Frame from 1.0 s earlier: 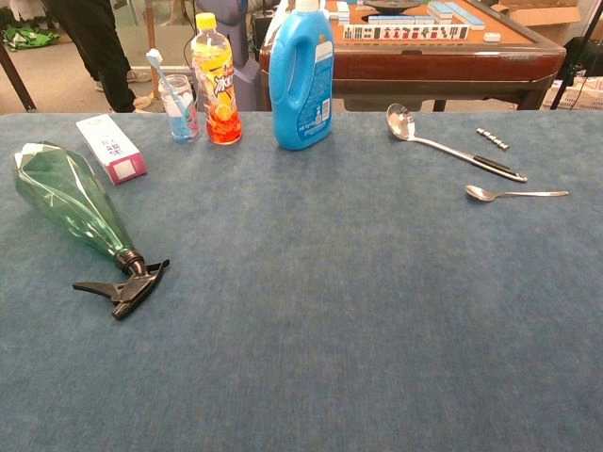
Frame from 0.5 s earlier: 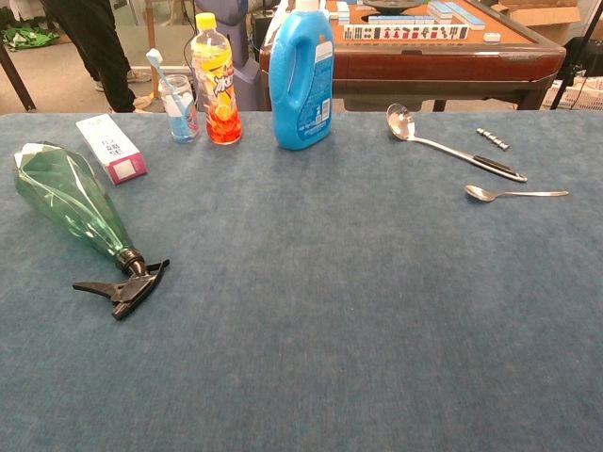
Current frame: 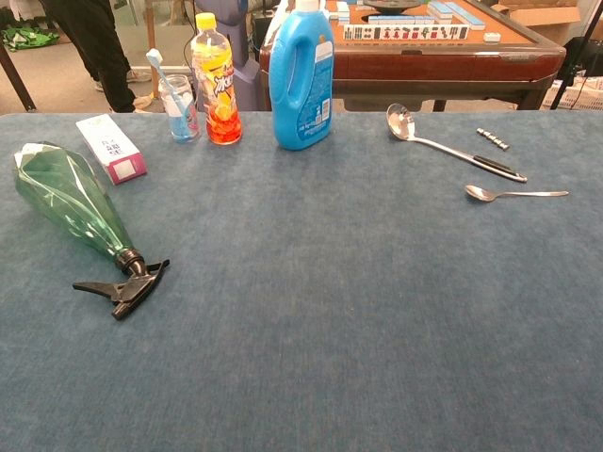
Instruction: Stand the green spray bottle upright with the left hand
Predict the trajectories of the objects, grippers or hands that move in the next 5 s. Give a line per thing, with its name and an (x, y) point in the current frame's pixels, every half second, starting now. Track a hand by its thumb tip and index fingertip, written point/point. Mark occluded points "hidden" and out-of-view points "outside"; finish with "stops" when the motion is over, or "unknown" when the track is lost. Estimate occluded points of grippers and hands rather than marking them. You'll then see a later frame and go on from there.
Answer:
left hand: outside outside (32, 95)/(47, 114) (62, 104)/(86, 117) (78, 126)/(85, 136) (53, 147)/(51, 151) (23, 153)/(19, 156) outside (45, 165)/(73, 140) (83, 208)/(129, 169) (87, 230)/(131, 194)

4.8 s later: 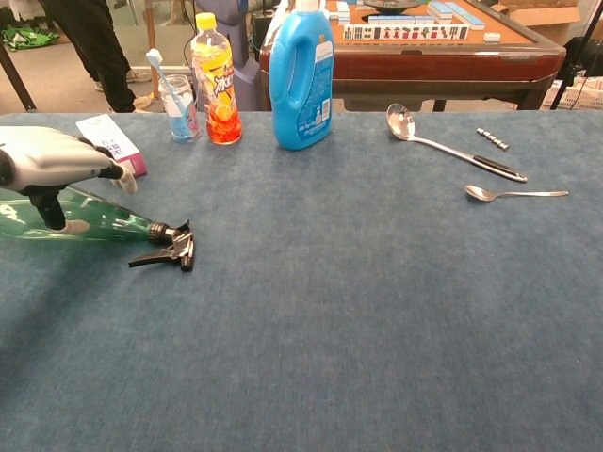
green spray bottle: (73, 215) (73, 215) (73, 215) (83, 206) (106, 175) (136, 142) (151, 131) (135, 134) (129, 135) (126, 135) (124, 136)
left hand: (87, 227)/(133, 191) (87, 235)/(128, 200) (86, 242)/(122, 206) (93, 225)/(121, 191) (119, 182)/(135, 139) (143, 135)/(146, 85) (150, 122)/(146, 73) (129, 130)/(118, 79) (109, 131)/(104, 73) (79, 134)/(78, 68) (55, 137)/(57, 65)

